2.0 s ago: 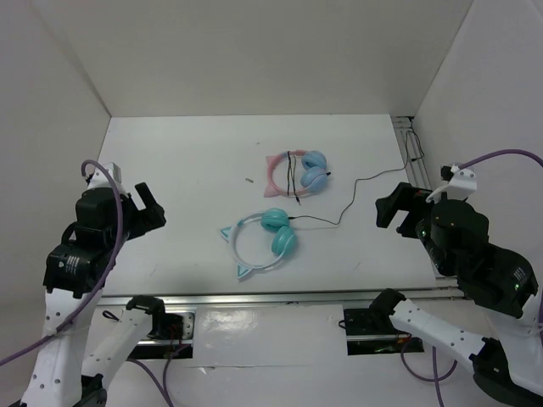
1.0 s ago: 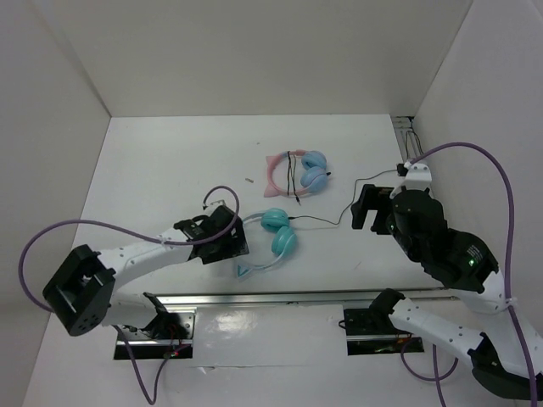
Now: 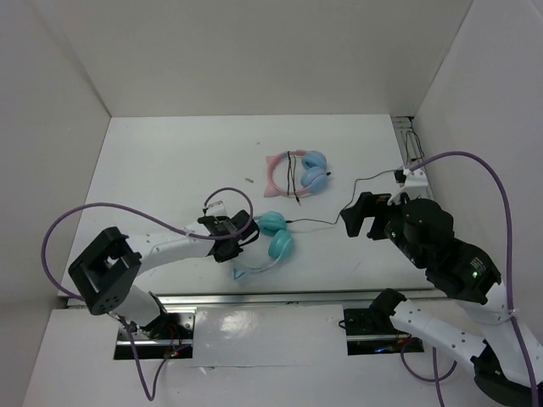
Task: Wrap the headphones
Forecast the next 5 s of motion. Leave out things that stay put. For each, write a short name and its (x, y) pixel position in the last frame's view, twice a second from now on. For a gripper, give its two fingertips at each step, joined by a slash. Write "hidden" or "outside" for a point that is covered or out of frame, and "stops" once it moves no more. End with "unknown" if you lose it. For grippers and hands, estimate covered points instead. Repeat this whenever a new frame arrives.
teal cat-ear headphones with cable: (258, 243) (220, 203) (181, 195) (178, 190) (182, 190) (214, 216) (262, 255) (259, 263) (247, 238) (235, 199) (221, 176)
robot's left gripper: (227, 253)/(228, 253) (165, 204)/(167, 203) (133, 199)/(135, 198) (129, 193)/(131, 193) (126, 190)/(129, 189) (169, 200)/(171, 200) (244, 233)/(245, 234) (239, 234)/(240, 236) (216, 211)/(217, 212) (196, 187)/(198, 188) (180, 175)/(182, 175)
robot's right gripper: (342, 210)/(373, 207) (289, 208)/(312, 192) (259, 212)/(274, 192) (257, 208)/(264, 198) (269, 207)/(269, 207) (293, 180)/(293, 180) (281, 203)/(281, 203) (278, 211)/(278, 211) (258, 207)/(259, 205) (239, 213)/(241, 209) (238, 233)/(238, 232)

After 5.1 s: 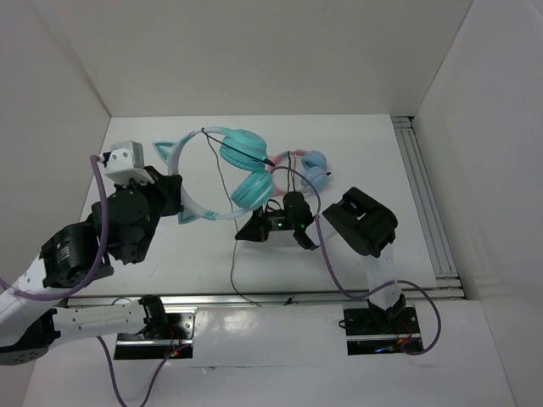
teal cat-ear headphones with cable: (219, 174) (208, 176) (202, 165) (212, 175) (223, 191) (242, 229) (262, 242) (255, 235) (237, 191) (231, 184) (249, 221)
robot's left gripper: (176, 175)/(178, 175) (167, 181)/(169, 181) (160, 174)/(162, 173) (175, 184)/(176, 183) (190, 191)/(192, 191) (209, 219)/(211, 219) (230, 229)/(232, 230) (221, 219)/(223, 220) (199, 192)/(201, 192) (190, 182)/(192, 182) (226, 222)/(228, 223)
robot's right gripper: (235, 237)/(235, 236) (228, 244)/(228, 244) (224, 254)/(224, 254) (230, 237)/(230, 237) (249, 223)/(249, 223) (285, 187)/(285, 187) (292, 175)/(292, 175) (273, 178)/(273, 178) (258, 193)/(258, 193) (259, 210)/(259, 210) (281, 179)/(281, 179)

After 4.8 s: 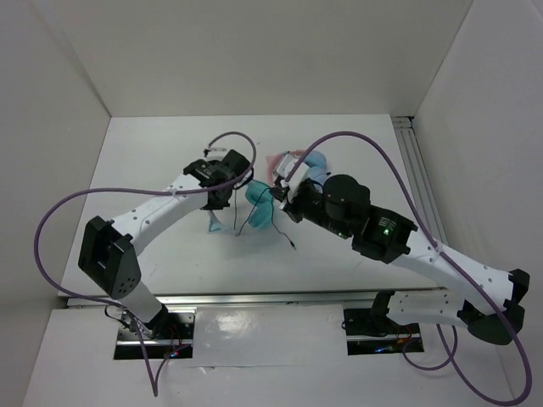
teal cat-ear headphones with cable: (239, 205) (263, 244) (264, 243) (250, 238) (237, 228) (236, 213) (230, 202) (227, 189) (222, 182) (218, 177) (217, 178)
robot's left gripper: (208, 205)/(209, 205) (233, 230)/(234, 230) (231, 226)/(233, 227) (211, 219)/(213, 220) (200, 208)/(202, 209) (198, 201)/(200, 202) (191, 193)/(193, 193) (184, 185)/(187, 185) (178, 180)/(180, 180) stops
robot's right gripper: (270, 190)/(270, 190) (290, 175)/(290, 175) (284, 178)/(284, 178) (265, 188)/(265, 188) (250, 195)/(251, 191) (246, 210)/(247, 204) (230, 218)/(230, 214) (219, 234)/(220, 231) (221, 232)/(222, 230) (225, 238)/(226, 235) (225, 235)/(227, 232)

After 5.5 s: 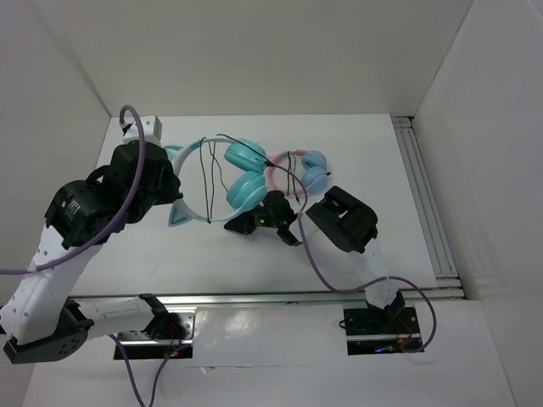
teal cat-ear headphones with cable: (216, 180) (212, 181) (207, 183) (221, 206) (245, 240) (246, 248) (239, 231) (232, 216) (233, 202) (234, 181) (229, 174)
robot's left gripper: (175, 180)/(177, 180) (169, 178)/(171, 178) (162, 174)/(163, 173) (192, 198)/(193, 198) (219, 233)/(221, 234) (214, 233)/(215, 234) (210, 224)/(211, 225) (193, 211)/(194, 211) (203, 197)/(205, 198) (210, 169)/(212, 169) (196, 171)/(197, 171)
robot's right gripper: (225, 226)/(225, 226) (231, 242)/(231, 241) (223, 262)/(223, 261) (234, 223)/(235, 222) (263, 203)/(264, 202) (267, 202)/(276, 192) (281, 190)/(306, 174) (290, 175)/(321, 165) (286, 188)/(316, 176) (285, 194)/(315, 182) (287, 195)/(317, 183)

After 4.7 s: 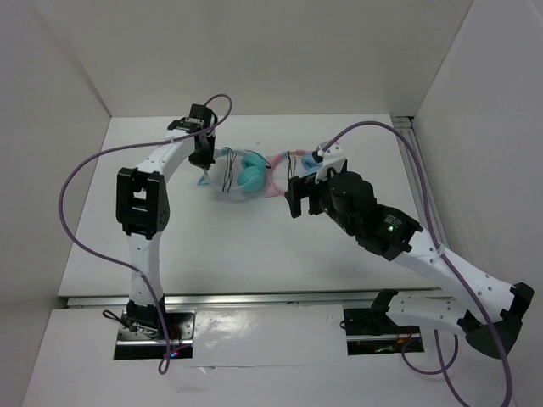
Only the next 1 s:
robot's left gripper: (205, 167)/(207, 167) (194, 172)/(202, 172) (174, 139)/(202, 136)

